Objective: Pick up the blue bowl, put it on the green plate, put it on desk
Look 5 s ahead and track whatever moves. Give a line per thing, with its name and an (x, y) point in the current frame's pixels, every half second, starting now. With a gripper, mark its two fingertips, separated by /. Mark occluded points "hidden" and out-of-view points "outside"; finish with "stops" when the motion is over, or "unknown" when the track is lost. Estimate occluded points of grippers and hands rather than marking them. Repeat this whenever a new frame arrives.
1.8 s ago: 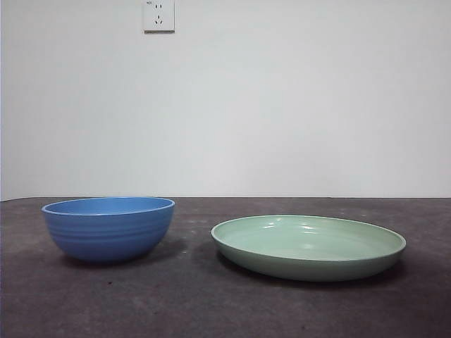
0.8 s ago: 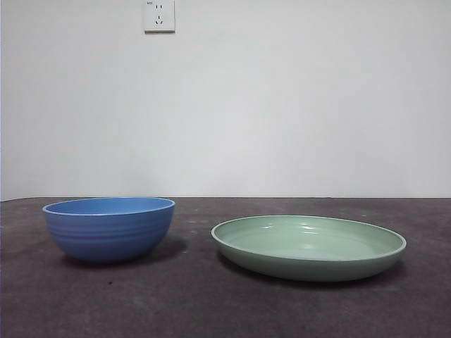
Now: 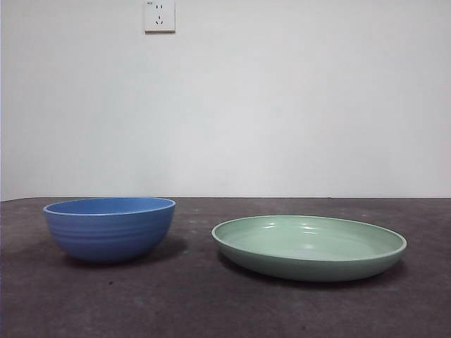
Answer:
blue bowl: (109, 230) (109, 230) (109, 230) (109, 230) (109, 230) (109, 230) (106, 229) (113, 211) (163, 172) (250, 164) (307, 195)
left gripper: outside outside outside (1, 77)/(70, 33) (13, 164)/(85, 130) (23, 228)/(92, 204) (37, 235)/(78, 222) (63, 208)/(73, 207) (116, 169)/(124, 167) (202, 161)/(210, 159) (253, 189)/(261, 187)
right gripper: outside outside (408, 4)/(412, 9) (412, 8)/(416, 13) (414, 11)/(418, 15) (416, 12)/(419, 17) (417, 13)/(421, 18) (419, 14)/(423, 20) outside outside outside

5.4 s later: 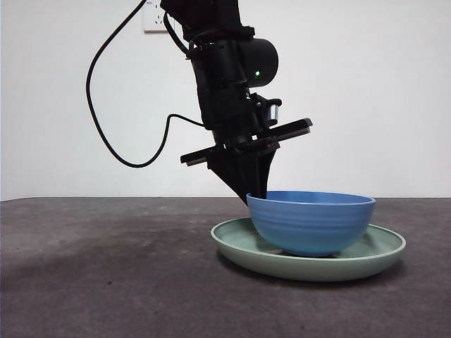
blue bowl: (311, 223) (309, 225) (309, 225) (309, 225) (309, 225) (309, 225) (307, 225) (303, 225) (299, 223) (264, 209) (191, 201)
green plate: (309, 248) (309, 248) (309, 248) (309, 248) (309, 248) (309, 248) (309, 248) (309, 248) (305, 246) (272, 232) (192, 226)
left gripper: (256, 213)/(264, 212) (233, 187)/(281, 177) (219, 135)/(285, 115) outside outside outside outside outside outside outside outside
right gripper: outside outside outside outside outside (390, 162)/(450, 173) (376, 197)/(427, 206) (362, 237)/(399, 243) (368, 240)/(378, 239) (337, 219)/(346, 219) (271, 214)/(280, 213)

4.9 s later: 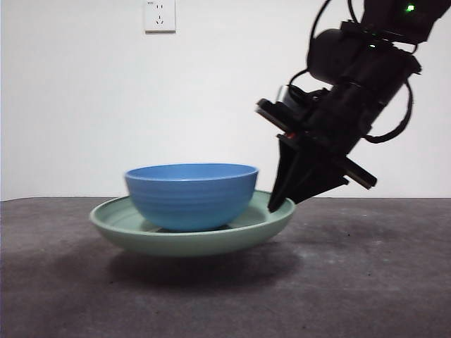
blue bowl: (192, 197) (185, 225) (188, 231) stops
green plate: (192, 223) (187, 251) (189, 257) stops
right gripper: (271, 211)/(280, 211) (268, 235)/(279, 234) (254, 230)/(290, 250) (322, 112)/(386, 138) outside outside outside outside outside outside outside

